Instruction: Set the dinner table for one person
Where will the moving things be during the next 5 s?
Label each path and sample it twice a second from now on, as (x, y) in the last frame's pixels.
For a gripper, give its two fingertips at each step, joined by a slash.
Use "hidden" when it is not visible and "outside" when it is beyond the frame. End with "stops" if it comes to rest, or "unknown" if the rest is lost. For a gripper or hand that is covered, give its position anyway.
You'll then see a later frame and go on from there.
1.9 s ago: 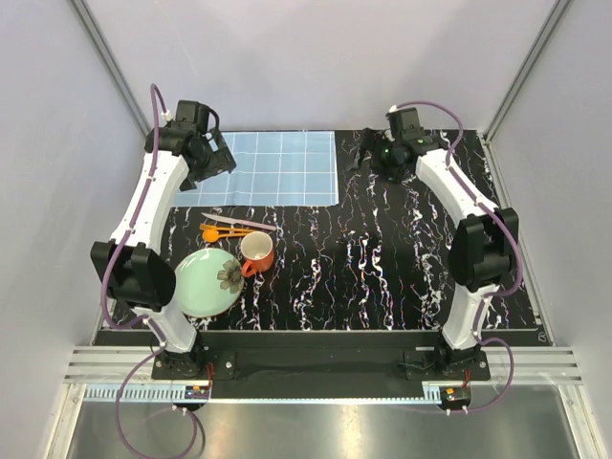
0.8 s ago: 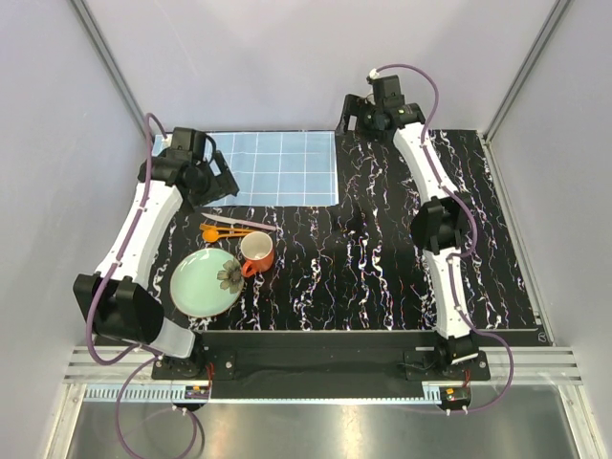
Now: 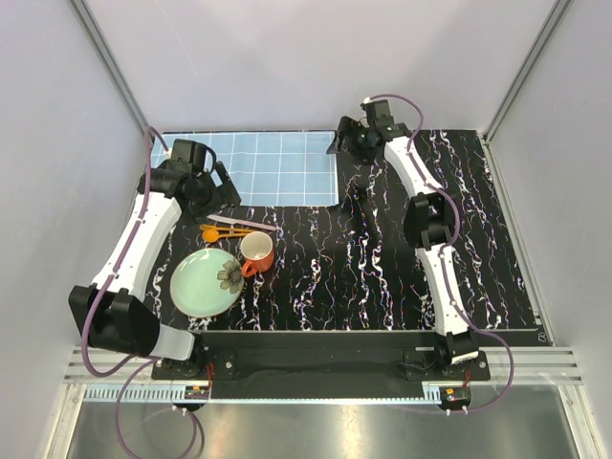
blue checked placemat: (244, 169) (244, 169) (244, 169) (242, 170) (240, 171) (241, 172) (259, 174) (279, 180) (295, 188) (310, 197) (320, 203)
robot's right gripper: (329, 153)/(350, 161) (326, 164)/(346, 174) (322, 162)/(341, 172) (313, 165)/(332, 174) (314, 173)/(322, 177) (319, 179)/(319, 179) (340, 180)/(340, 180) (359, 189)/(359, 189) (373, 202)/(373, 202) (387, 218)/(387, 218) (398, 232)/(398, 232)

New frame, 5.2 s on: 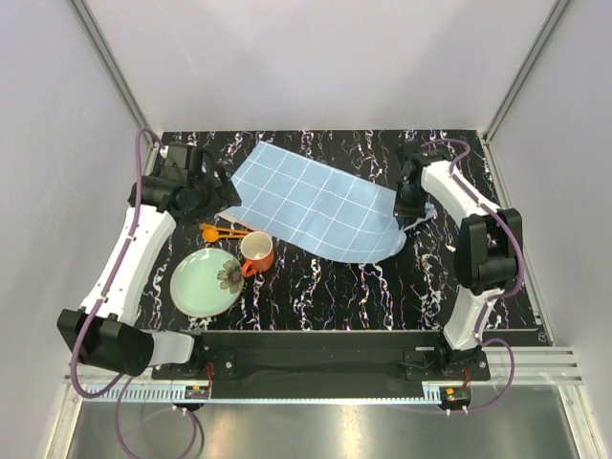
pink table knife: (237, 224) (237, 224) (237, 224) (237, 224) (237, 224) (237, 224) (239, 231) (241, 239) (242, 242) stops
orange spoon: (227, 234) (227, 234) (227, 234) (227, 234) (227, 234) (227, 234) (226, 241) (226, 248) stops
orange fork: (227, 229) (227, 229) (227, 229) (227, 229) (227, 229) (227, 229) (225, 236) (224, 244) stops
robot's left gripper: (207, 218)/(239, 202) (211, 213)/(243, 198) (217, 214)/(250, 201) (227, 201)/(258, 191) (229, 205)/(257, 195) (234, 215)/(259, 207) (243, 215)/(254, 212) (245, 233)/(253, 231) (238, 239)/(254, 236) (228, 232)/(251, 228) (226, 217)/(249, 213)
robot's right gripper: (402, 227)/(402, 227) (407, 195)/(407, 195) (404, 187)/(422, 190) (370, 160)/(387, 166) (361, 177)/(377, 182) (361, 179)/(375, 185) (362, 181)/(370, 184) (359, 172)/(368, 176) (357, 170)/(368, 175) (361, 187)/(372, 191) (365, 199)/(373, 202)

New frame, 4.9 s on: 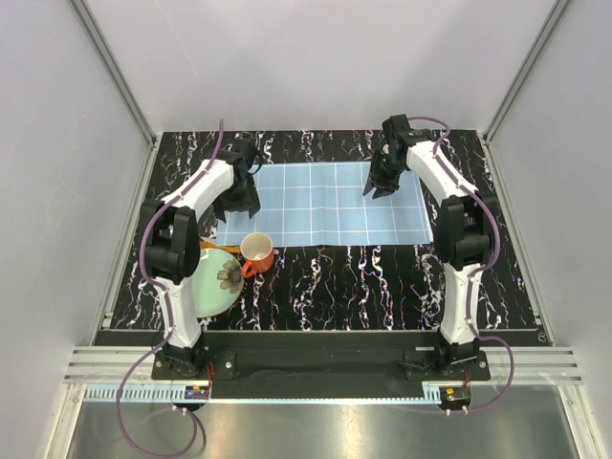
robot's left gripper: (226, 220)/(249, 216) (230, 217)/(253, 213) (234, 224)/(256, 221) (233, 229)/(254, 227) (232, 232)/(251, 230) (232, 236)/(251, 234) (236, 236)/(249, 235) (235, 239)/(247, 238) stops
robot's right gripper: (365, 194)/(373, 197) (368, 206)/(370, 207) (371, 206)/(371, 206) (375, 215)/(375, 215) (377, 223)/(377, 223) (375, 214)/(375, 214) (373, 213)/(373, 213) (372, 212)/(372, 212) (368, 208)/(368, 208) stops

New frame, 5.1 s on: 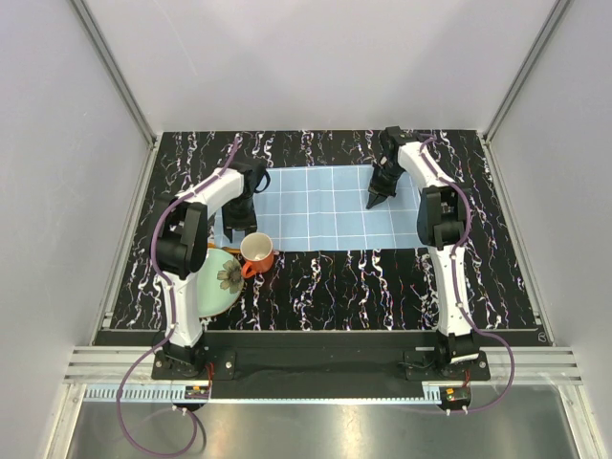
robot's left gripper: (231, 241)/(244, 240) (229, 240)/(246, 239) (229, 239)/(247, 238) (228, 239)/(248, 238) (226, 238)/(249, 237) (215, 190)/(241, 183) (187, 236)/(214, 224) (185, 256)/(211, 241) (179, 272)/(204, 253) (163, 298)/(183, 274) (163, 280)/(179, 253)
robot's right gripper: (369, 208)/(369, 208) (369, 208)/(369, 208) (372, 212)/(372, 212) (370, 210)/(376, 212) (366, 185)/(376, 189) (360, 161)/(369, 166) (350, 205)/(360, 211) (345, 220)/(355, 226) (339, 232)/(348, 238) (334, 222)/(342, 228) (335, 223)/(343, 228)

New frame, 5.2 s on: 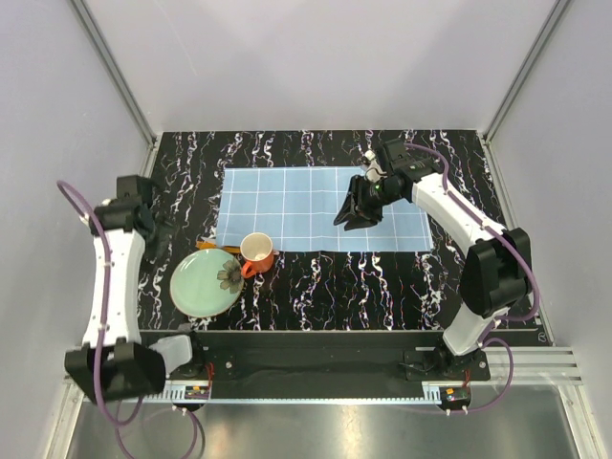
green flower plate: (207, 282) (207, 282) (207, 282) (207, 282) (207, 282) (207, 282) (207, 282) (207, 282) (209, 279) (213, 275) (213, 267)
robot's left gripper: (155, 265)/(171, 239) (149, 241)/(168, 217) (149, 240)/(170, 218) (155, 263)/(176, 242) (174, 284)/(194, 263) (173, 293)/(192, 271) (175, 309)/(194, 287) (179, 314)/(196, 292) (185, 315)/(202, 292) (191, 306)/(196, 298) (190, 292)/(190, 292)
robot's right gripper: (335, 223)/(344, 227) (318, 248)/(327, 251) (280, 302)/(292, 300) (277, 276)/(291, 272) (299, 251)/(313, 249) (315, 249)/(330, 246) (319, 248)/(333, 246) (319, 243)/(334, 240) (315, 228)/(329, 225) (315, 231)/(330, 229) (315, 232)/(330, 231)

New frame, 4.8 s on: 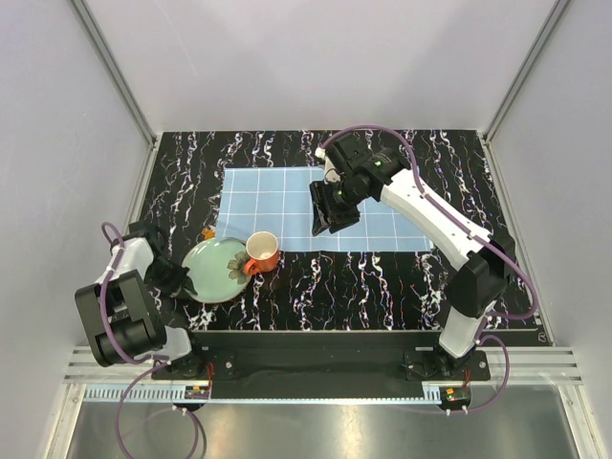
green flower plate: (216, 271) (209, 263) (197, 259) (198, 251) (200, 244) (202, 235) (203, 224) (206, 208) (216, 205) (239, 203) (252, 195)
robot's left gripper: (192, 295)/(193, 295) (179, 283)/(179, 283) (165, 275)/(166, 275) (157, 260)/(158, 259) (167, 246)/(167, 245) (173, 225)/(173, 224) (173, 210)/(173, 210) (176, 190)/(176, 189) (187, 185)/(187, 185) (222, 179)/(223, 179) (240, 175)/(240, 175)
robot's right gripper: (315, 232)/(329, 230) (317, 231)/(332, 229) (317, 231)/(332, 229) (317, 230)/(332, 228) (316, 236)/(331, 235) (317, 238)/(332, 237) (318, 240)/(332, 239) (319, 242)/(333, 241) (321, 242)/(335, 242) (332, 240)/(347, 240) (338, 236)/(352, 237)

